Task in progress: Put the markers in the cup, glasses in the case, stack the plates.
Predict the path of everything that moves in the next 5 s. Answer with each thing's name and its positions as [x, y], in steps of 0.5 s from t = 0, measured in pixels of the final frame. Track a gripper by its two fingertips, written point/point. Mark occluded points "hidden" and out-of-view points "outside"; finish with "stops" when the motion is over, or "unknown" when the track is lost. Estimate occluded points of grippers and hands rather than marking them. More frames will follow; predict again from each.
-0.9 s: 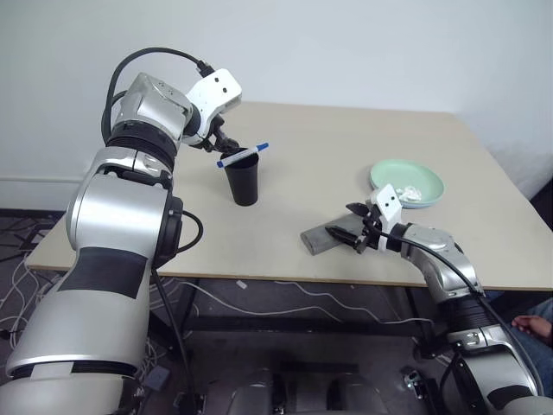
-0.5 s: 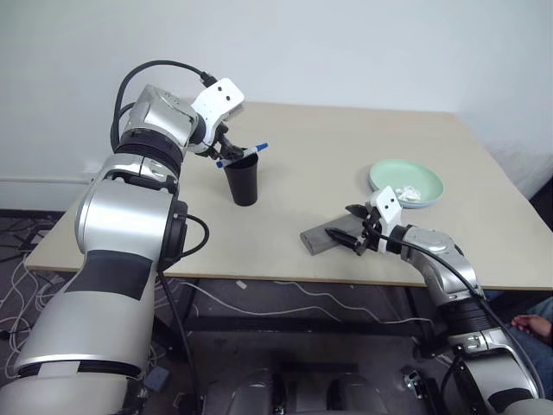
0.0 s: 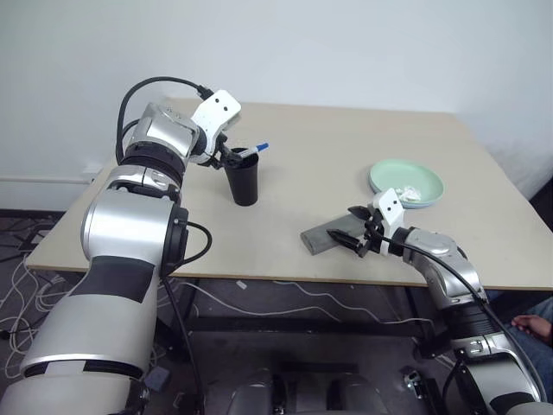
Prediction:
blue and white marker: [243, 155] [243, 155] [242, 155] [241, 154] [241, 152] [246, 144] [230, 67] [237, 108] [240, 113] [244, 160] [245, 174]
left gripper: [238, 155]/[240, 163] [237, 157]/[239, 164] [238, 156]/[239, 162] [238, 156]/[239, 161] [237, 155]/[238, 160] [239, 150]/[243, 156] [223, 86]/[230, 88] [232, 125]/[239, 126] [233, 128]/[240, 129] [231, 130]/[248, 132] [219, 124]/[242, 127]

